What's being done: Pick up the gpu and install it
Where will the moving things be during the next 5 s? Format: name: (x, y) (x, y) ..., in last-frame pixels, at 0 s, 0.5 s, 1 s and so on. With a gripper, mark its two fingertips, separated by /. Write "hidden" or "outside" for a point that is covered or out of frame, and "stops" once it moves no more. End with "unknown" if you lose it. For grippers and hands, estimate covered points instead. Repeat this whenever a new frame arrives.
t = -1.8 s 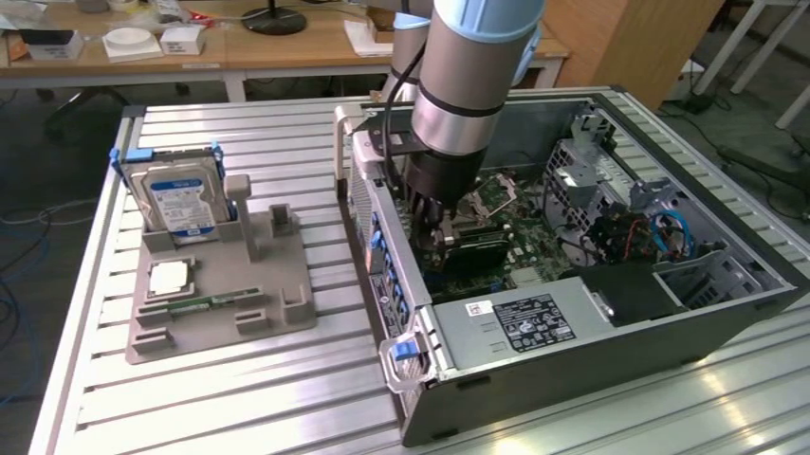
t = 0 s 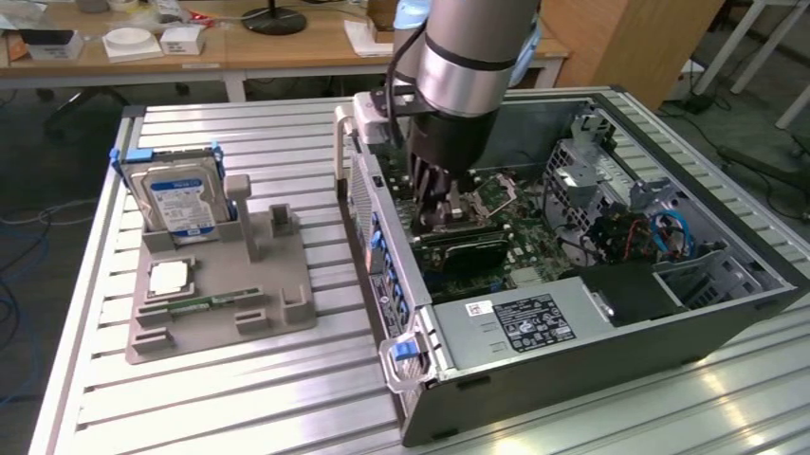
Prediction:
gripper: (422, 230)/(422, 230) (428, 226)/(428, 226) (429, 225)/(430, 225) (423, 226)/(423, 226) (417, 227)/(417, 227) (413, 229)/(413, 229) (409, 233)/(409, 233) (405, 235)/(405, 235) (404, 238)/(404, 238) (407, 235)/(407, 235) (410, 231)/(410, 231)

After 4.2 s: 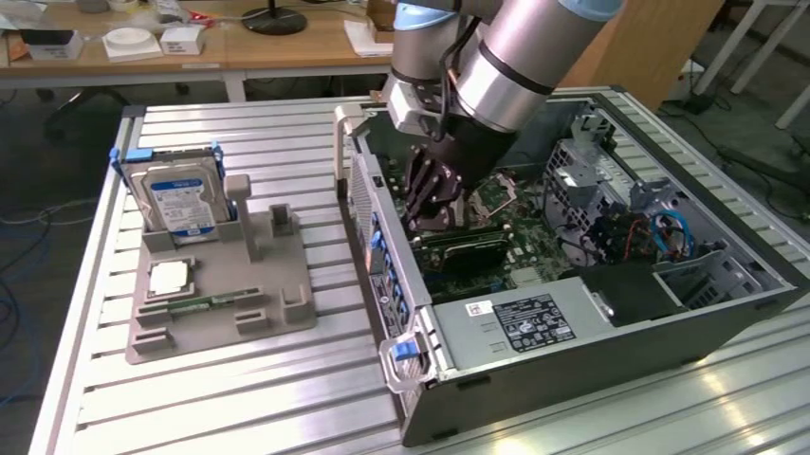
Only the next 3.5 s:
gripper: (405, 238)/(405, 238) (409, 232)/(409, 232) (410, 231)/(410, 231) (412, 232)/(412, 232) (417, 235)/(417, 235) (423, 237)/(423, 237) (426, 239)/(426, 240) (430, 240)/(430, 240)

